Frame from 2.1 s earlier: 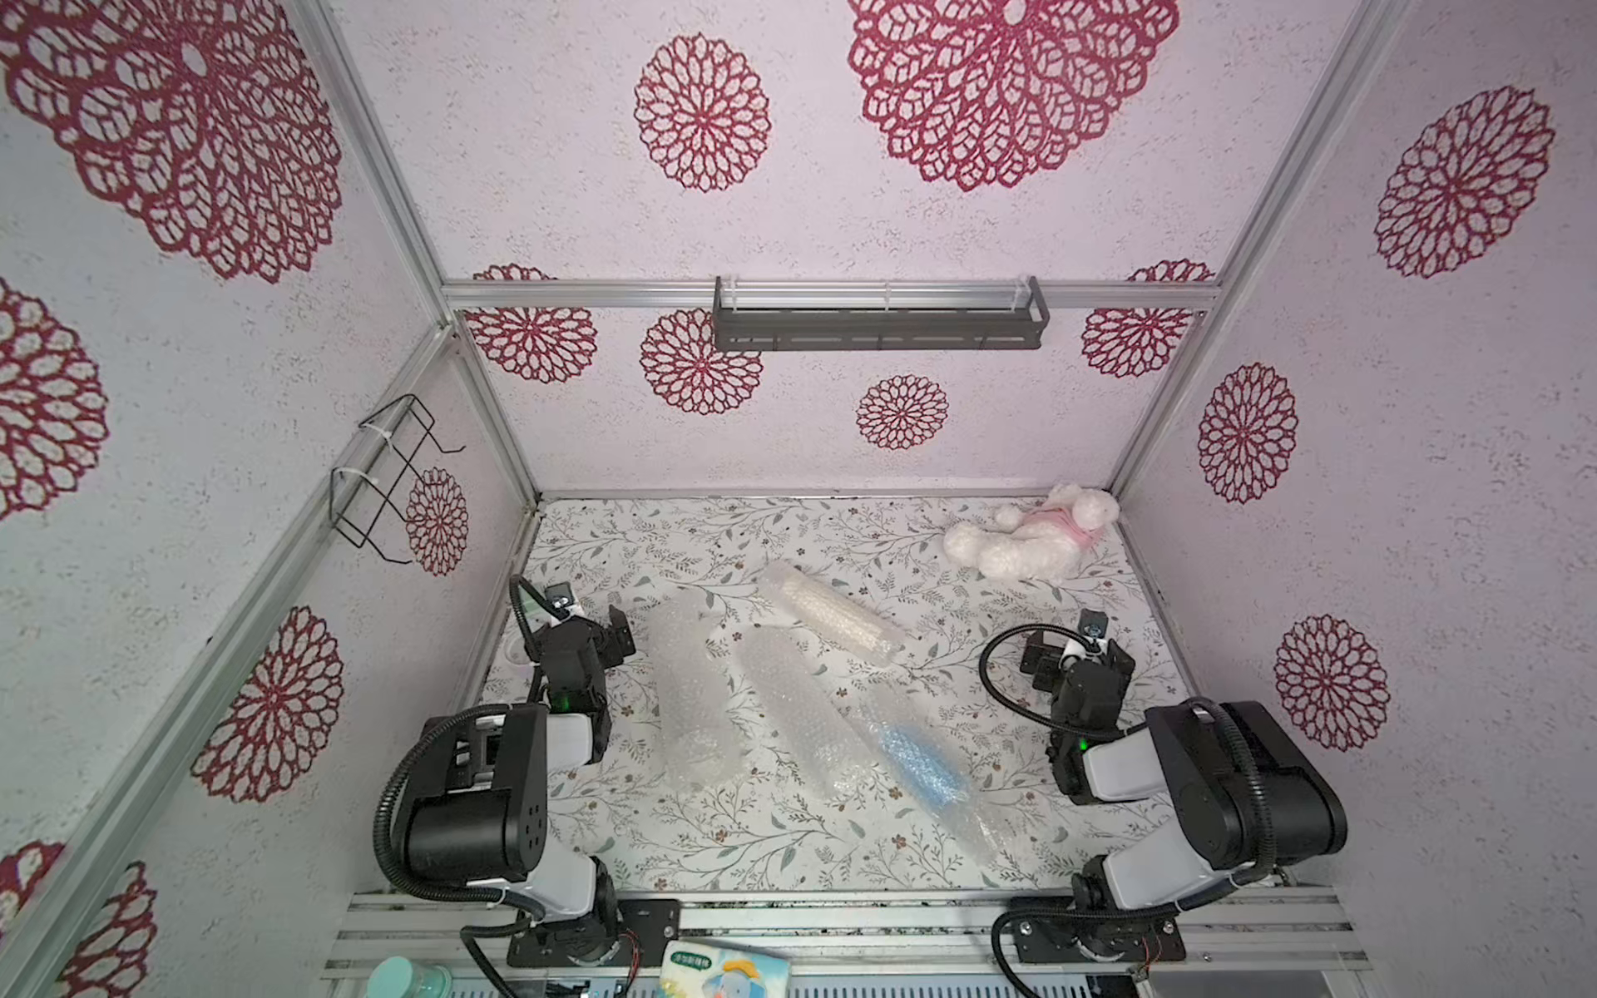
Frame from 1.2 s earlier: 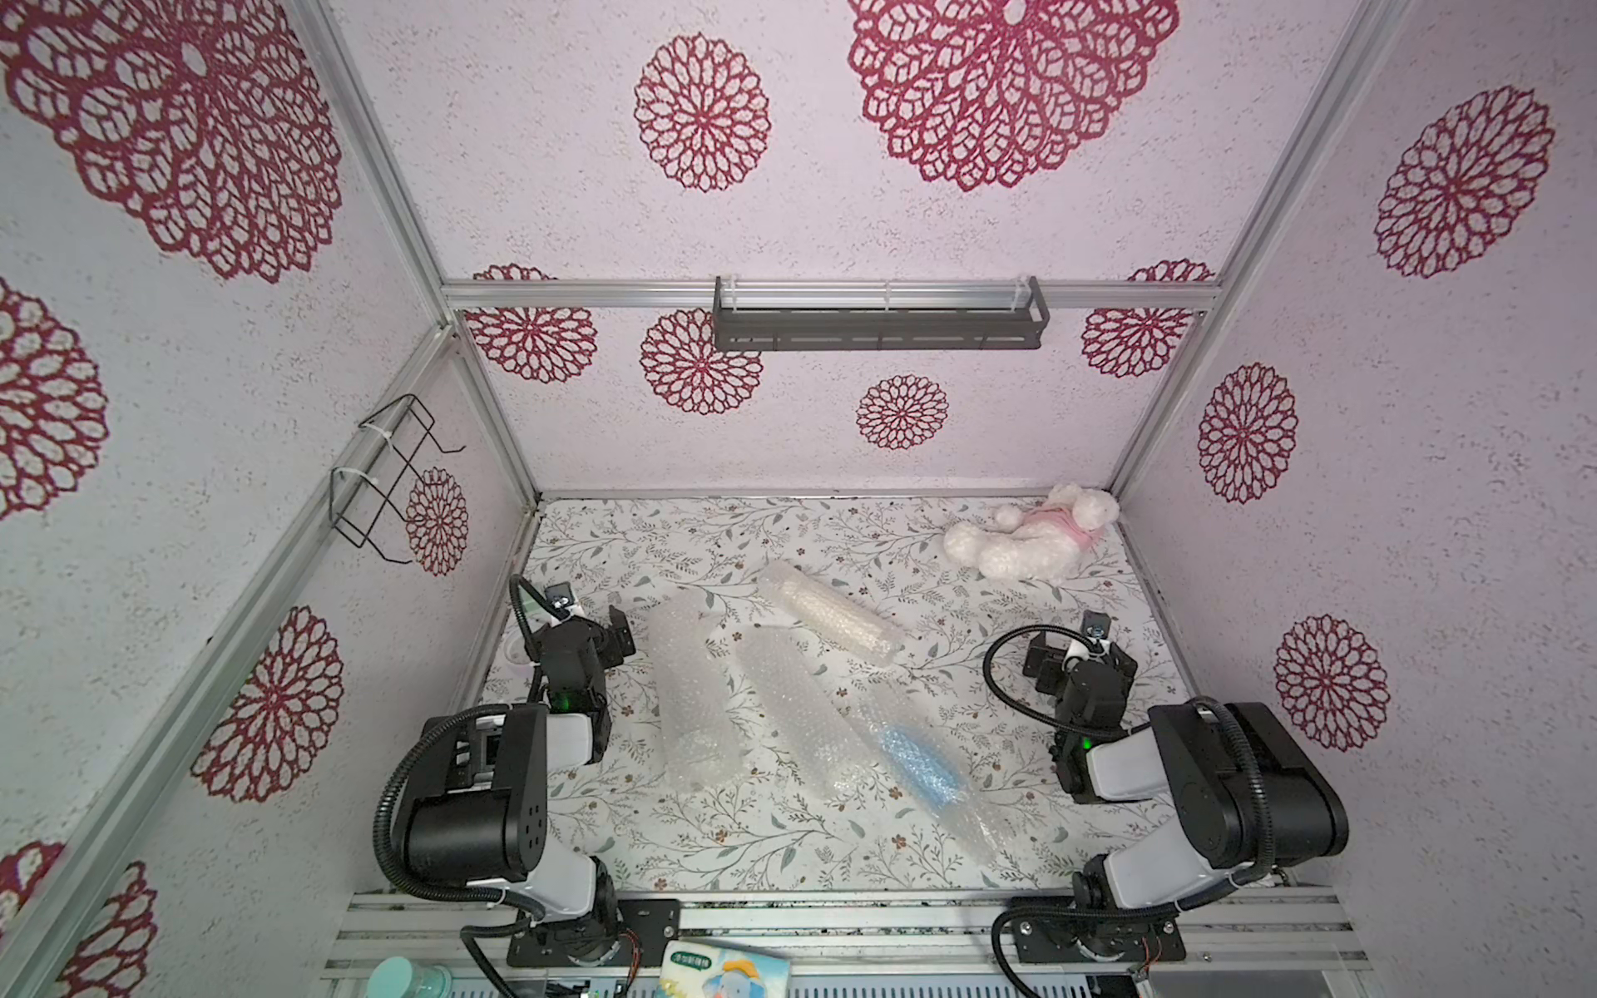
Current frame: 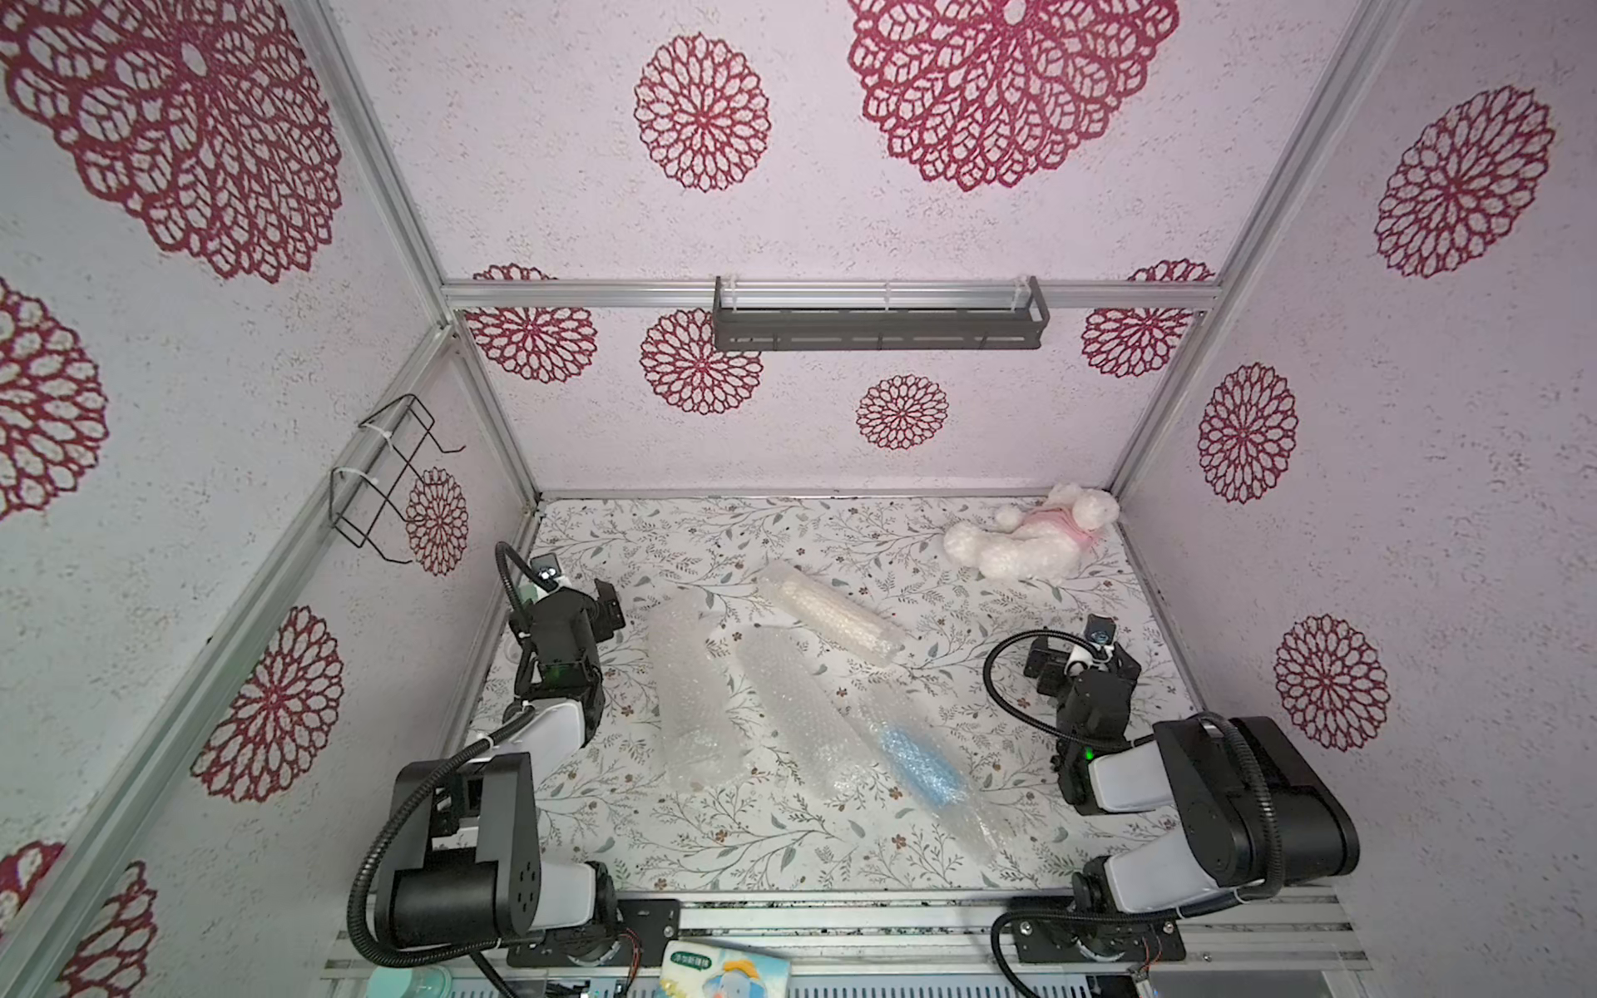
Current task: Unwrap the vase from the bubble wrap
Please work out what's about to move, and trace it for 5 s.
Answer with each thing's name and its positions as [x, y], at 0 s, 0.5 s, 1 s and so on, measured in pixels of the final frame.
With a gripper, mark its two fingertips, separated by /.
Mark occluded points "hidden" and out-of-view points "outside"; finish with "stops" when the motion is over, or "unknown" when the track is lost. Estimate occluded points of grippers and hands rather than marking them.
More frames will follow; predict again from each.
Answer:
robot's left gripper: [533, 603]/[596, 584] [510, 577]/[578, 551] [542, 608]/[609, 581] [591, 629]/[655, 606] [616, 632]/[680, 614] [622, 654]/[687, 634] [623, 672]/[687, 651] [636, 690]/[698, 666] [638, 690]/[697, 664] [644, 688]/[701, 661] [665, 683]/[721, 656]
robot's right gripper: [1046, 631]/[1112, 646] [1070, 619]/[1138, 642] [1045, 589]/[1111, 612] [942, 599]/[1007, 602] [877, 640]/[939, 628] [834, 679]/[890, 655] [805, 707]/[856, 679] [784, 721]/[838, 688] [770, 720]/[823, 688] [764, 722]/[816, 697] [754, 714]/[806, 698]

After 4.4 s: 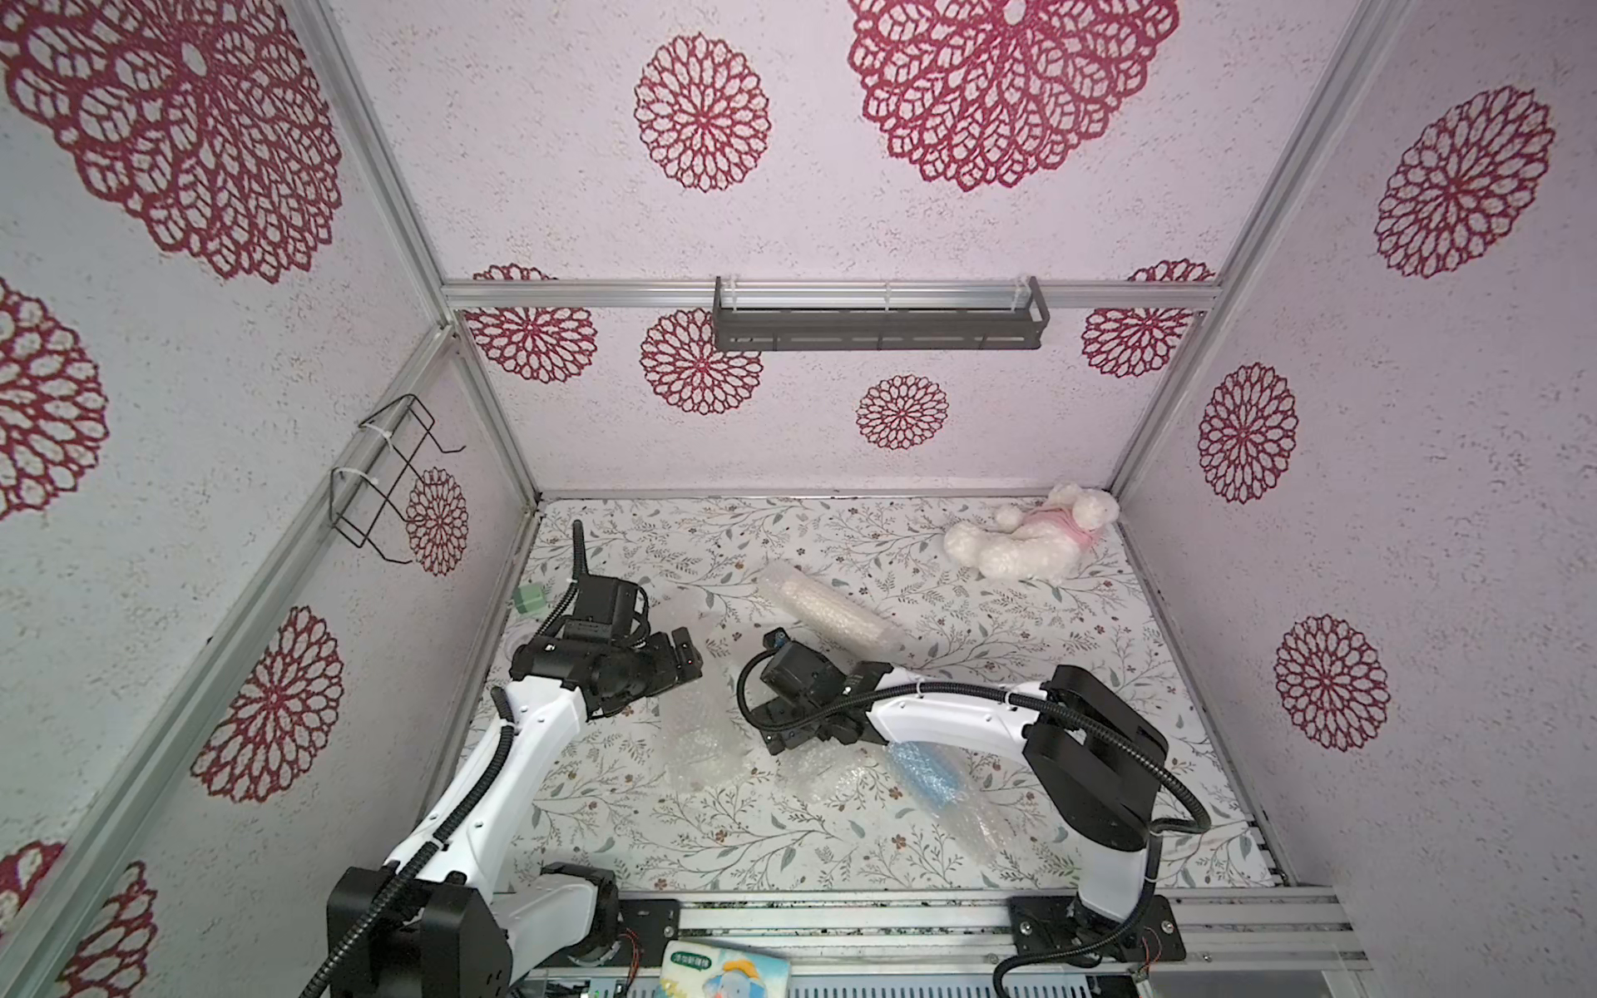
blue vase: [916, 761] [916, 761] [916, 761] [916, 761] [916, 761] [926, 755] [934, 744] [928, 745] [926, 751] [933, 737] [936, 716]
bubble wrap sheet: [928, 776] [928, 776] [928, 776] [928, 776] [928, 776] [936, 771] [937, 763] [930, 762] [929, 765] [936, 749] [941, 729]
robot's left gripper: [643, 687]/[701, 661] [657, 684]/[713, 656] [694, 690]/[750, 666] [716, 694]/[772, 673] [693, 684]/[746, 658] [693, 670]/[749, 648] [719, 649]/[777, 634] [765, 634]/[824, 624] [792, 643]/[851, 636] [787, 630]/[845, 620] [798, 623]/[856, 614]
robot's right gripper: [765, 723]/[816, 696] [759, 716]/[812, 700] [785, 684]/[839, 664] [876, 726]/[932, 699] [889, 772]/[943, 742] [891, 748]/[930, 737] [931, 709]/[963, 719] [929, 674]/[962, 686] [906, 702]/[967, 710] [915, 726]/[952, 734] [908, 681]/[962, 693]

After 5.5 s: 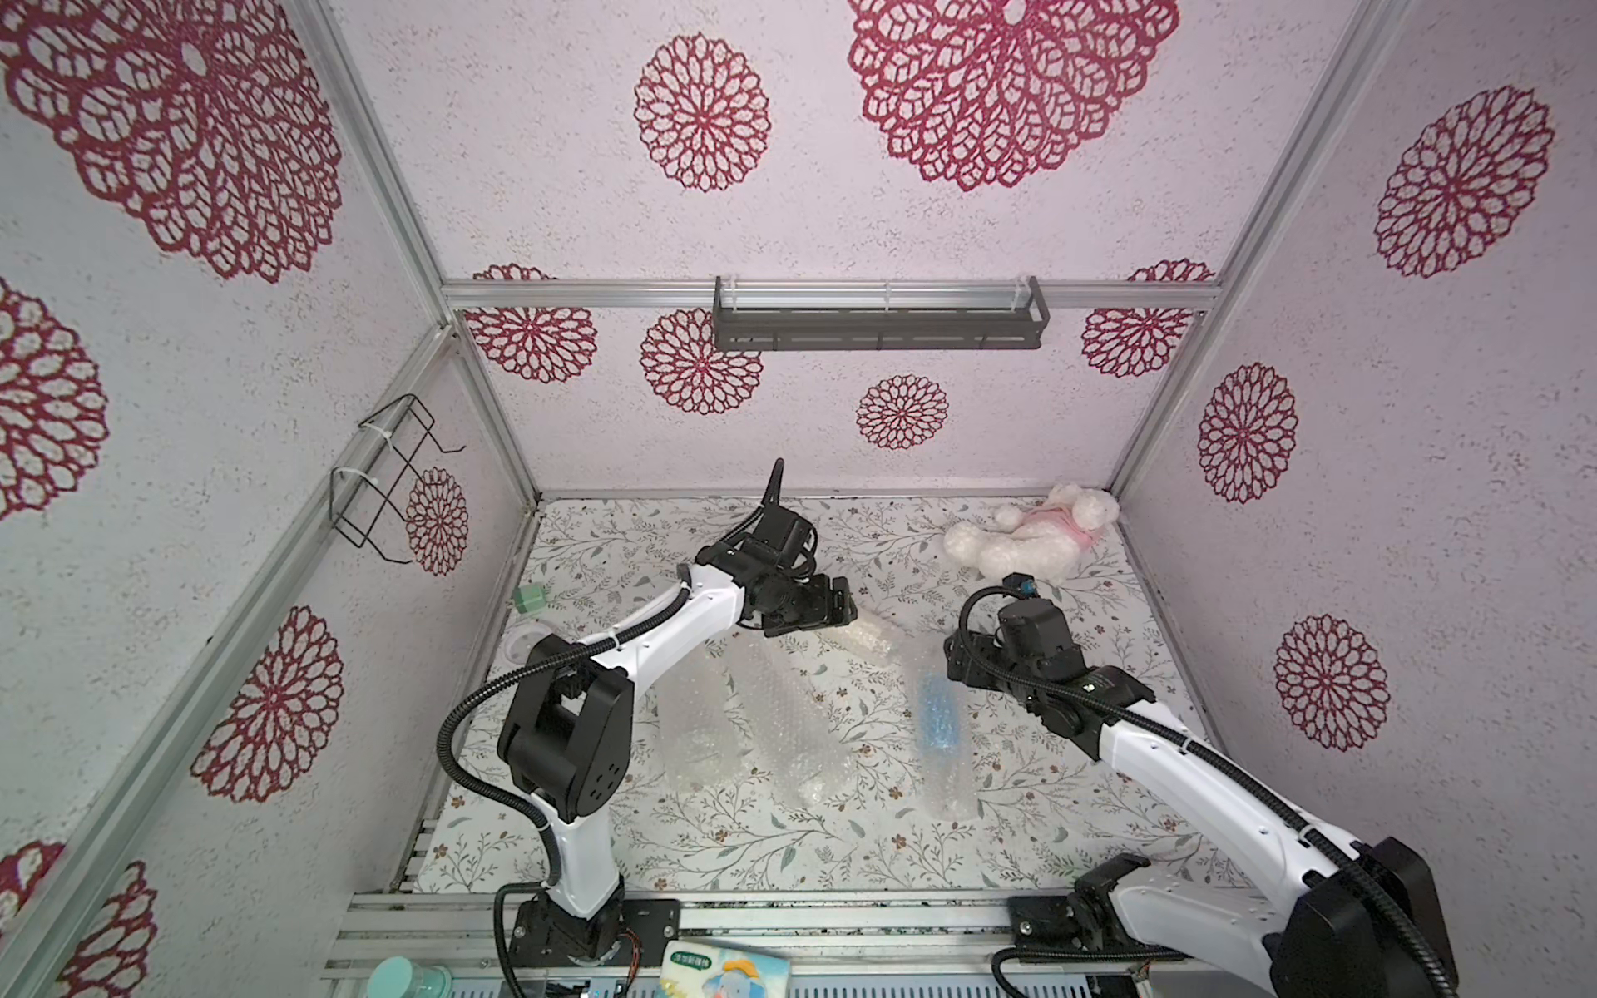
robot's left gripper: [807, 624]/[857, 615] [822, 632]/[868, 630] [816, 627]/[864, 625] [812, 628]/[862, 626] [814, 630]/[864, 628] [823, 636]/[873, 636] [872, 622]/[921, 626] [888, 641]/[935, 645] [855, 640]/[901, 639] stops
robot's right gripper: [945, 645]/[993, 653] [941, 665]/[971, 666] [918, 663]/[938, 661] [932, 658]/[933, 658] [960, 662]/[961, 662] [982, 699]/[983, 699] [977, 709]/[979, 710] [975, 719]/[978, 721] [962, 701]/[967, 703] [938, 662]/[945, 664] [960, 668]/[970, 670]

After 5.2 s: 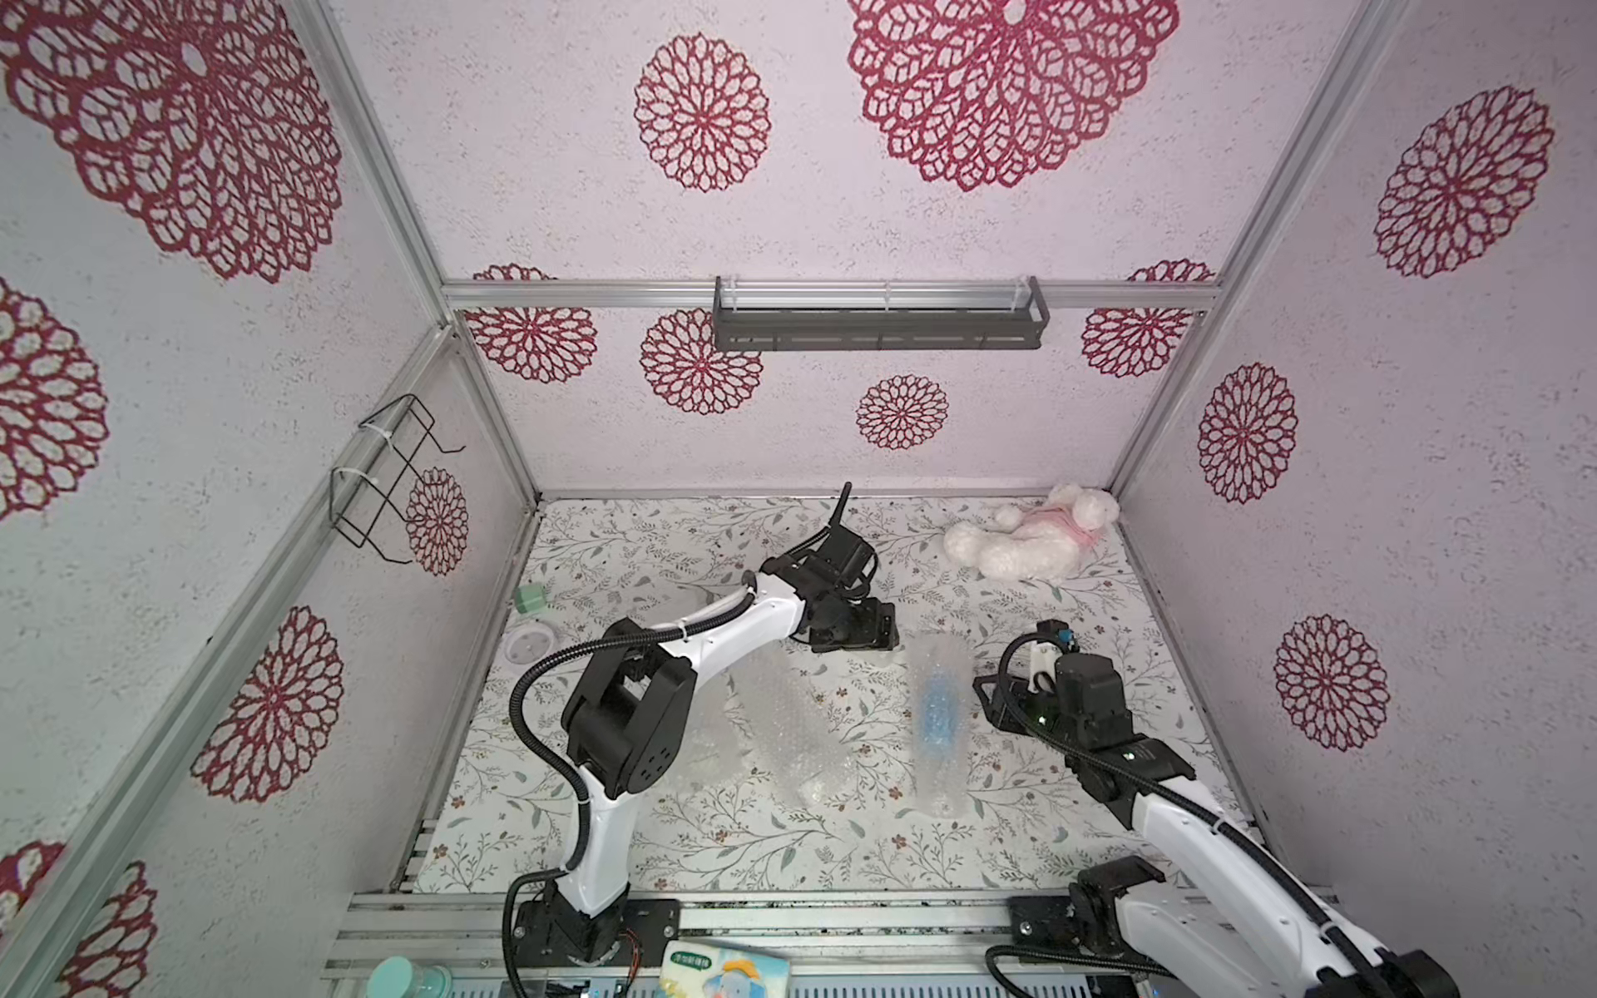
robot's left gripper: [851, 644]/[898, 641] [836, 613]/[885, 605] [821, 615]/[872, 608] [811, 612]/[862, 603] stops
robot's right gripper: [972, 683]/[991, 687] [929, 730]/[963, 723] [881, 748]/[918, 727] [887, 766]/[918, 744] [896, 759]/[916, 745] [923, 731]/[925, 730] [917, 743]/[940, 735] [891, 754]/[920, 738] [910, 748]/[919, 742] [924, 733]/[925, 732] [974, 742]/[975, 742]

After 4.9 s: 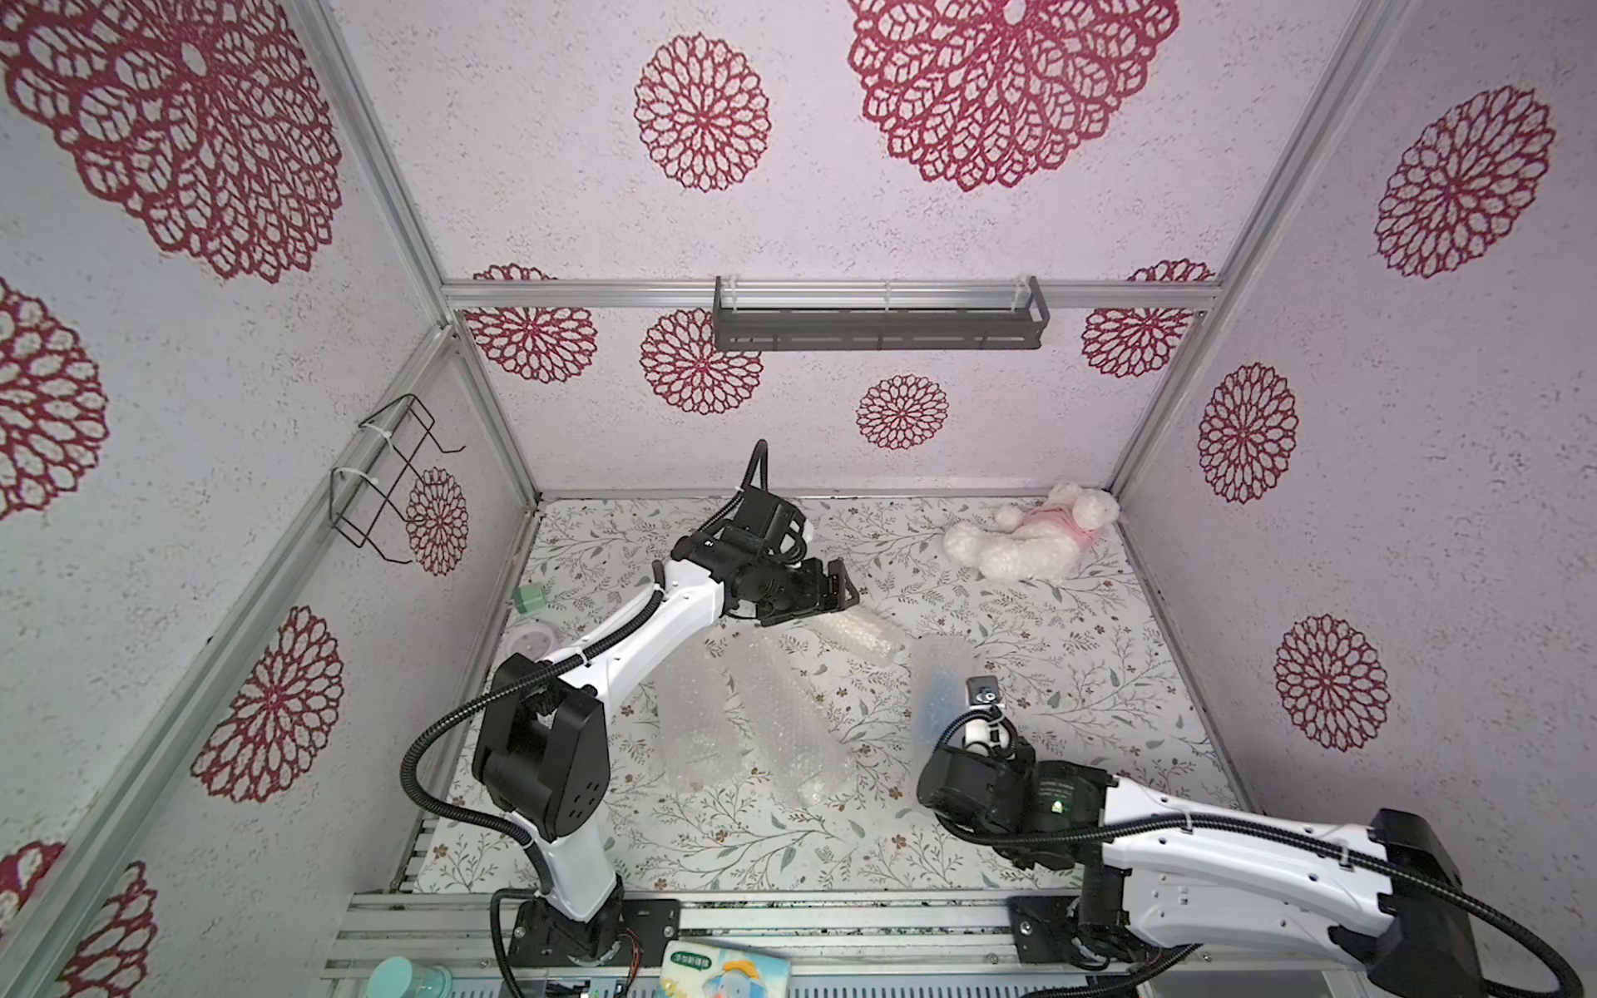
robot's left gripper: [807, 610]/[858, 599] [829, 623]/[883, 622] [867, 639]/[924, 647] [896, 666]/[952, 680] [902, 678]/[957, 694] [893, 686]/[947, 703] [868, 683]/[922, 696] [835, 691]/[889, 701] [843, 642]/[900, 648] [893, 660]/[952, 679] [901, 686]/[952, 719]
robot's right gripper: [967, 738]/[968, 737] [969, 750]/[1000, 755] [1007, 725]/[1054, 737] [1019, 723]/[1066, 733] [1002, 706]/[1041, 723] [963, 708]/[994, 721] [967, 711]/[995, 724] [967, 713]/[996, 724] [982, 689]/[1012, 700] [1059, 605]/[1091, 624] [1089, 601]/[1122, 620]

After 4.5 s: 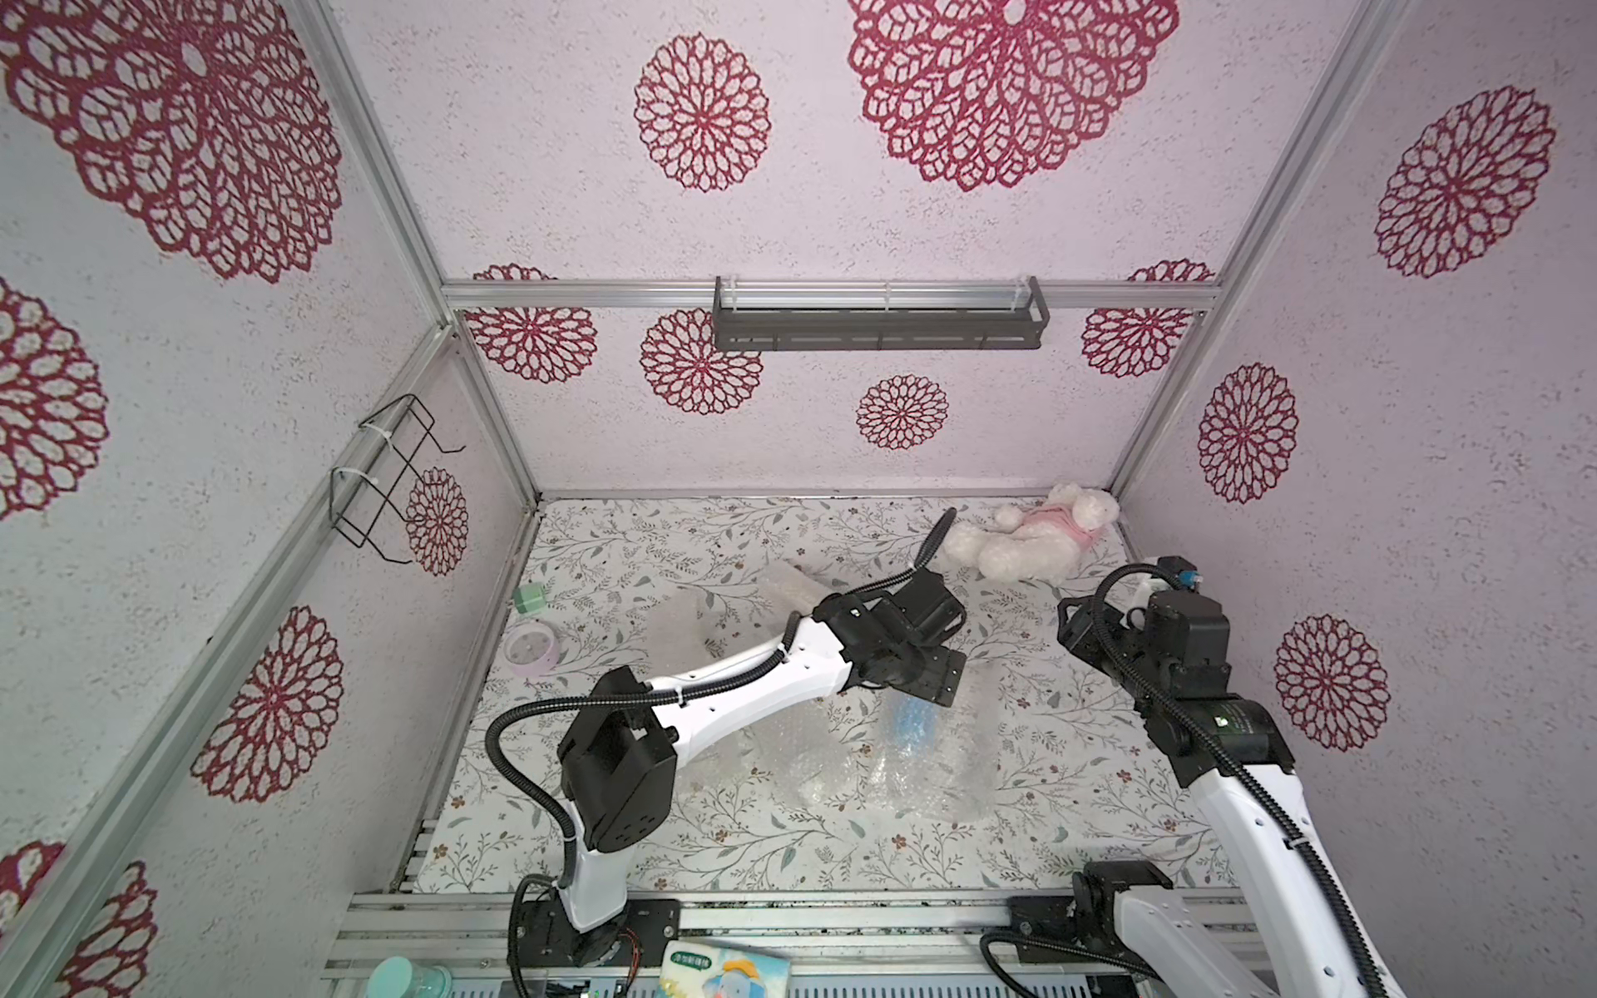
robot's left gripper: [893, 660]/[952, 679] [901, 686]/[952, 719] [888, 678]/[933, 716] [848, 666]/[892, 701] [809, 658]/[861, 681] [796, 654]/[852, 670] [799, 648]/[860, 666] [794, 619]/[859, 633] [787, 633]/[846, 651] [781, 619]/[838, 634] [776, 610]/[832, 621]
robot's right gripper: [1059, 605]/[1091, 624] [1089, 601]/[1122, 620] [1090, 607]/[1125, 626] [1073, 620]/[1108, 637] [978, 663]/[1010, 676] [941, 657]/[970, 680] [924, 664]/[952, 689] [920, 661]/[946, 687] [913, 663]/[935, 688] stops

